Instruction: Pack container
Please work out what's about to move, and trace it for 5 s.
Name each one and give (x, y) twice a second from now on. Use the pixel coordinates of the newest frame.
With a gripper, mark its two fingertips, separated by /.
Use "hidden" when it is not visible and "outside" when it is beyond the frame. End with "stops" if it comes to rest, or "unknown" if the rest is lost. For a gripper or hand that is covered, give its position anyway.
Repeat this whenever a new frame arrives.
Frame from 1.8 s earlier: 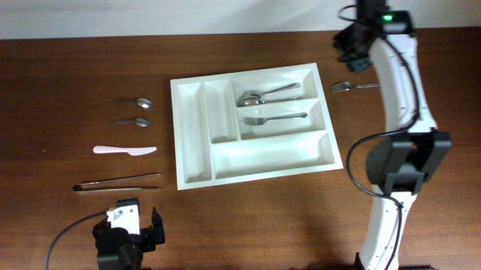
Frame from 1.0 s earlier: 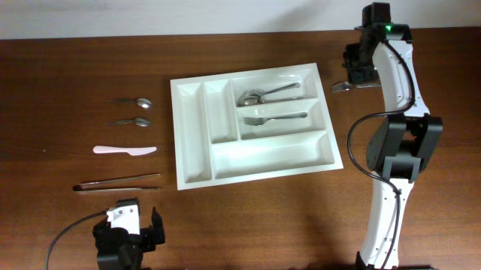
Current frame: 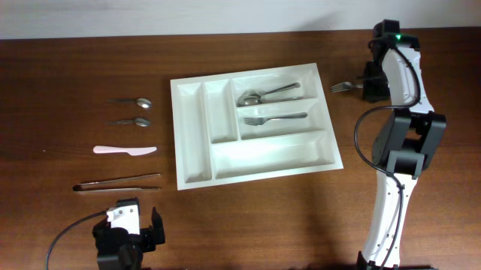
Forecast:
silver fork: (361, 86) (361, 86) (361, 86) (361, 86) (363, 85) (363, 80) (358, 72) (353, 63) (316, 78) (293, 89) (291, 85)
robot's right gripper: (373, 86)/(372, 101) (361, 77)/(360, 90) (350, 73)/(350, 90) (349, 79)/(350, 95) (362, 90)/(362, 90) (361, 89)/(361, 89) (365, 42)/(366, 42) (349, 59)/(349, 59) (300, 84)/(300, 84) (272, 98)/(272, 98) (281, 92)/(281, 92)

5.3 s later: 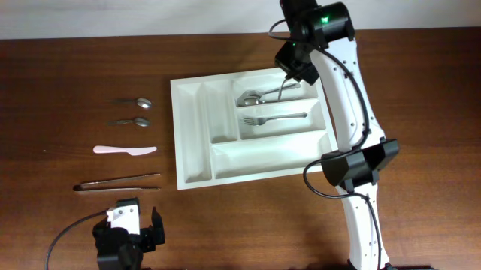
silver fork: (302, 74) (299, 74) (298, 87) (290, 102) (287, 109) (285, 117) (278, 123) stops
robot's right gripper: (294, 74)/(294, 74) (295, 74)/(295, 74) (298, 90)/(298, 90) (291, 103)/(291, 103) (283, 111)/(283, 111) (284, 122)/(284, 122) (274, 112)/(276, 115) (305, 93)/(314, 103) (346, 95)/(375, 111) (346, 96)/(380, 108) (328, 89)/(366, 98)

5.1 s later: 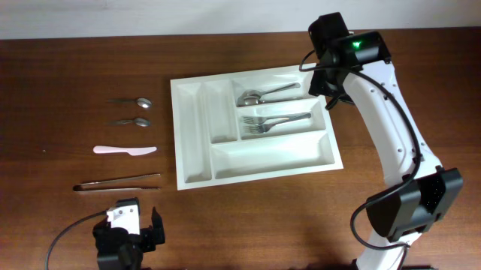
robot's left gripper: (114, 216)/(154, 210) (111, 217)/(151, 210) (110, 190)/(153, 186) (131, 181)/(170, 182) (96, 174)/(136, 162) (128, 146)/(167, 145) (112, 194)/(140, 165) (121, 195)/(147, 165) (113, 223)/(113, 186) (100, 182)/(104, 146) (118, 208)/(121, 175)
robot's right gripper: (328, 90)/(368, 99) (372, 97)/(411, 114) (436, 88)/(472, 119) stops

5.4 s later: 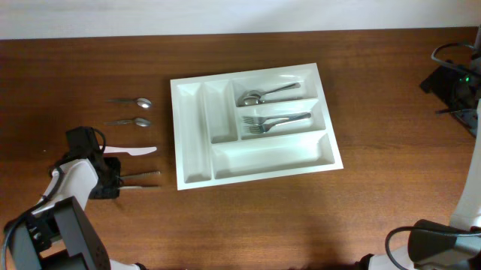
metal tongs: (116, 182) (119, 197) (99, 168) (147, 130) (185, 127) (223, 123) (234, 129) (244, 136) (253, 147) (259, 154) (263, 156)
robot's left gripper: (112, 192)/(113, 176) (116, 201)/(116, 199) (95, 169)/(96, 167) (142, 128)/(145, 127) (234, 103)/(237, 104) (222, 119)/(225, 119) (244, 119)/(247, 119) (241, 132)/(243, 134) (257, 135)/(259, 138) (258, 149)/(259, 151) (264, 141)/(271, 154)

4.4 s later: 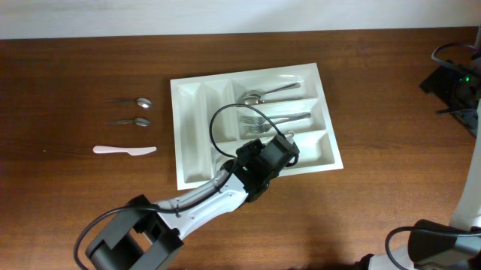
robot's left gripper: (258, 148)/(259, 151) (263, 142)/(270, 154) (261, 125)/(277, 149) (202, 97)/(242, 103) (159, 129)/(199, 119) (126, 154)/(148, 124) (124, 175)/(132, 146) (116, 173)/(119, 144) (119, 158)/(120, 147) (119, 156)/(124, 138) (126, 147)/(129, 138)

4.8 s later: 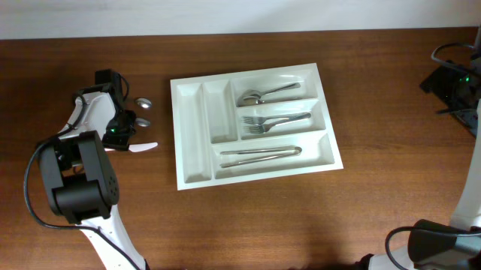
pink plastic knife: (125, 148) (126, 143) (127, 145) (130, 151) (132, 141) (150, 134) (180, 107) (204, 105) (206, 102) (208, 105) (212, 108)
robot's left gripper: (123, 152)/(128, 134) (129, 146)/(129, 146) (129, 149)/(130, 147) (128, 154)/(129, 153) (133, 141)/(135, 139) (157, 137)/(159, 137) (173, 105)/(175, 105) (207, 107)/(210, 107) (213, 104)/(215, 104) stops

